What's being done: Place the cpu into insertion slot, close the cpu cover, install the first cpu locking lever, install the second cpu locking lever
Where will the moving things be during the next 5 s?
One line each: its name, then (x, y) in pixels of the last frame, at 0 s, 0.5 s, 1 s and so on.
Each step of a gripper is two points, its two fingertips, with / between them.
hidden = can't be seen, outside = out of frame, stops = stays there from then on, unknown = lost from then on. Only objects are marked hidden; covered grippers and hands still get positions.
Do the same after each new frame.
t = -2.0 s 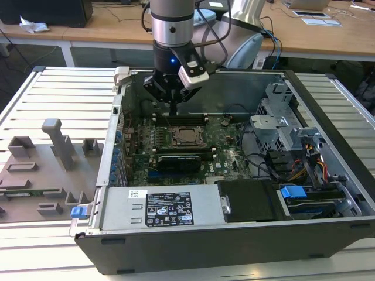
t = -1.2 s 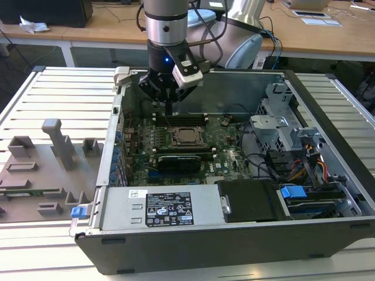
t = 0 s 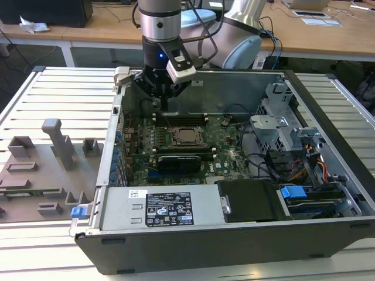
first metal CPU locking lever: (168, 121) (169, 121) (171, 121) (173, 121) (175, 121) (178, 121) (182, 122) stops
gripper: (165, 110)/(165, 110) (160, 107)/(160, 107) (158, 112)/(158, 112) (164, 112)/(164, 112) (174, 112)/(173, 112) (179, 112)/(179, 112) (180, 114)/(180, 114) (180, 118)/(180, 118) stops

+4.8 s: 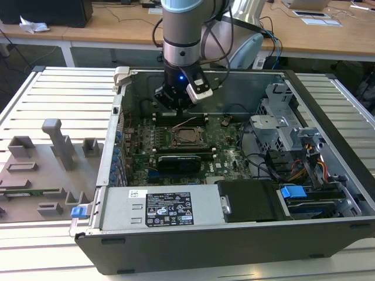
gripper: (180, 119)/(179, 119) (179, 119)/(179, 120) (179, 121)/(179, 121) (184, 122)/(184, 122) (188, 123)/(187, 123) (190, 124)/(190, 124) (191, 126)/(191, 126) (192, 126)/(192, 126) (192, 123)/(192, 123) (193, 125)/(193, 125) (194, 132)/(193, 132)

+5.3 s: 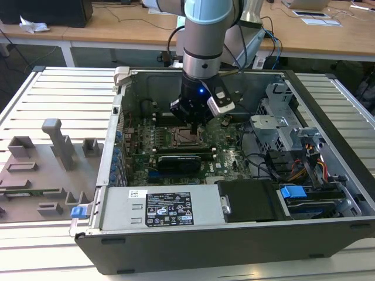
gripper: (194, 133)/(193, 133) (194, 128)/(194, 128) (194, 127)/(194, 127) (195, 122)/(195, 122) (196, 115)/(196, 115) (196, 114)/(196, 114) (196, 114)/(196, 114) (196, 114)/(196, 114) (196, 115)/(196, 115) (197, 118)/(197, 118) (197, 121)/(197, 121)

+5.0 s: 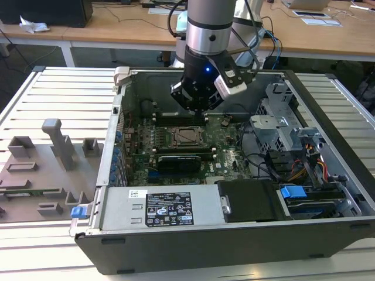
gripper: (197, 121)/(197, 121) (198, 126)/(198, 126) (199, 129)/(198, 129) (199, 132)/(198, 132) (198, 131)/(198, 131) (198, 124)/(197, 124) (197, 126)/(197, 126) (197, 129)/(197, 129) (197, 131)/(197, 131) (196, 133)/(196, 133) (196, 135)/(196, 135)

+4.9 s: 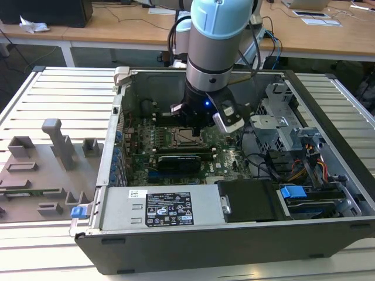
second metal CPU locking lever: (189, 139) (189, 139) (189, 139) (189, 140) (189, 140) (189, 142) (188, 144) stops
gripper: (196, 134)/(196, 134) (196, 136)/(196, 136) (196, 137)/(196, 137) (196, 139)/(195, 139) (196, 140)/(195, 140) (191, 142)/(191, 142) (186, 142)/(186, 142) (183, 143)/(182, 143) (179, 144)/(179, 144) (176, 146)/(176, 146) (172, 146)/(172, 146)

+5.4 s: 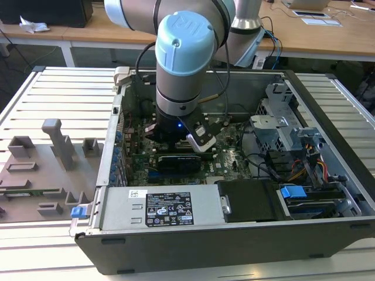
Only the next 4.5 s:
gripper: (171, 147)/(171, 147) (171, 147)/(171, 147) (171, 145)/(171, 145) (171, 145)/(171, 145) (171, 141)/(171, 141) (173, 137)/(173, 137) (181, 137)/(181, 137) (187, 137)/(186, 137) (189, 137)/(189, 137) (190, 135)/(190, 135)

